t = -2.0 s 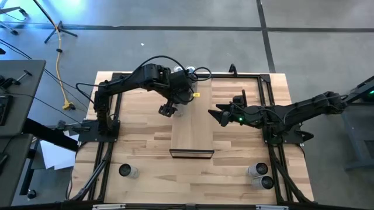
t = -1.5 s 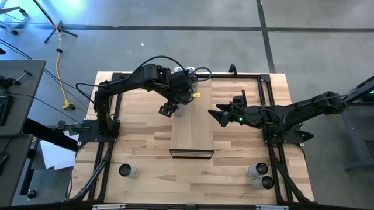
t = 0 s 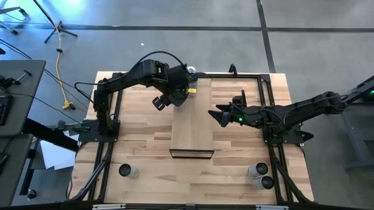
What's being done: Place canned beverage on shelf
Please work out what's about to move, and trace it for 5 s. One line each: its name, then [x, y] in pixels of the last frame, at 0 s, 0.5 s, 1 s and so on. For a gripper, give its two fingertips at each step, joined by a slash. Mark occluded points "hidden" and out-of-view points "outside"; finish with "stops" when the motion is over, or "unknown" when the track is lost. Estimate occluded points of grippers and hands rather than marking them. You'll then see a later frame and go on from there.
robot's left gripper: [183, 94]/[175, 101] [185, 94]/[178, 101] [186, 91]/[180, 100] [183, 93]/[176, 101] [185, 93]/[178, 101] [186, 92]/[178, 102] [187, 92]/[179, 102] [188, 92]/[179, 102] [189, 92]/[182, 104] [180, 98]/[181, 113] [184, 111]/[187, 125]
robot's right gripper: [209, 111]/[215, 106] [209, 111]/[215, 106] [209, 111]/[215, 106] [209, 111]/[215, 107] [209, 112]/[215, 107] [209, 112]/[215, 108] [209, 113]/[215, 108] [209, 113]/[215, 108] [209, 113]/[215, 108] [209, 113]/[215, 108] [209, 119]/[214, 112]

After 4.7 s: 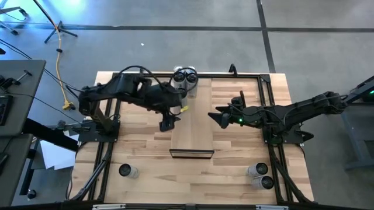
robot's left gripper: [177, 105]/[180, 118] [183, 116]/[186, 128] [184, 126]/[188, 133] [188, 118]/[188, 118] [188, 111]/[188, 111] [186, 109]/[186, 109] [183, 108]/[183, 108] [183, 107]/[183, 107] [181, 104]/[181, 104] [181, 104]/[181, 104] [175, 114]/[175, 114]
robot's right gripper: [209, 113]/[215, 108] [214, 118]/[217, 110] [217, 115]/[220, 106] stops

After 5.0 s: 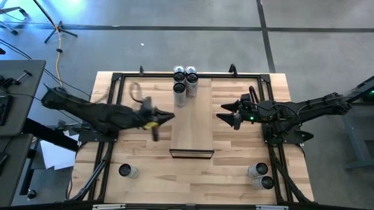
robot's left gripper: [175, 114]/[175, 114] [153, 103]/[153, 103] [152, 102]/[152, 104] [153, 98]/[153, 105] [151, 100]/[152, 109] [156, 106]/[156, 114] stops
robot's right gripper: [217, 114]/[221, 106] [217, 114]/[220, 103] [218, 112]/[220, 101] [216, 108]/[219, 98] [208, 110]/[210, 100] [208, 106]/[210, 96] [207, 107]/[209, 97] [208, 109]/[208, 100] [208, 107]/[208, 101] [213, 123]/[216, 113] [244, 170]/[255, 164]

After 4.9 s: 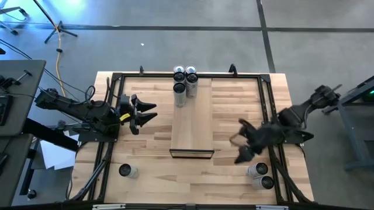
robot's right gripper: [235, 163]/[244, 157] [263, 182]/[279, 177] [259, 187]/[275, 180] [260, 186]/[276, 180] [258, 186]/[274, 179] [253, 185]/[269, 179] [252, 189]/[268, 183] [251, 193]/[267, 186] [251, 194]/[267, 187] [250, 194]/[266, 187] [255, 194]/[265, 190]

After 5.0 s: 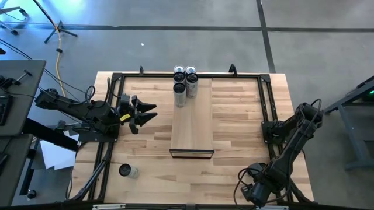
silver beverage can with dark top: hidden [253, 201] [220, 146] [203, 108] [197, 115] [195, 117] [195, 121] [195, 123] stops
robot's left gripper: [157, 107]/[157, 113] [157, 107]/[157, 113] [156, 106]/[155, 112] [155, 106]/[153, 112] [152, 101]/[149, 107] [160, 103]/[159, 110] [179, 117]/[180, 126] [185, 123]/[186, 123] [187, 125]/[187, 125] [191, 129]/[191, 129] [191, 129]/[191, 129]
robot's right gripper: [255, 194]/[265, 190] [257, 206]/[265, 201] [228, 154]/[234, 149] [214, 116]/[218, 109] [206, 120]/[210, 113] [202, 123]/[206, 114] [203, 126]/[206, 117] [203, 127]/[206, 118] [201, 128]/[205, 119] stops

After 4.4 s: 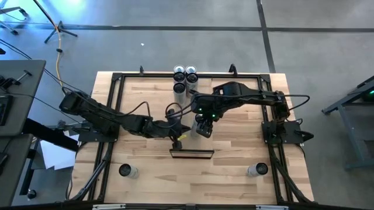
silver beverage can with dark top: [198, 125] [198, 124] [198, 123] [198, 122] [198, 122] [199, 120] [199, 119] [199, 118] [199, 117] [198, 116] [197, 114]
robot's left gripper: [191, 129]/[191, 129] [191, 129]/[191, 129] [191, 129]/[191, 129] [191, 129]/[191, 129] [189, 126]/[189, 126] [179, 115]/[179, 115] [178, 114]/[178, 114] [178, 118]/[178, 118] stops
robot's right gripper: [200, 127]/[204, 118] [199, 127]/[204, 118] [199, 126]/[203, 117] [198, 125]/[203, 112] [199, 126]/[204, 112] [201, 126]/[202, 111] [203, 121]/[201, 105] [205, 122]/[196, 108] [203, 125]/[192, 113] stops

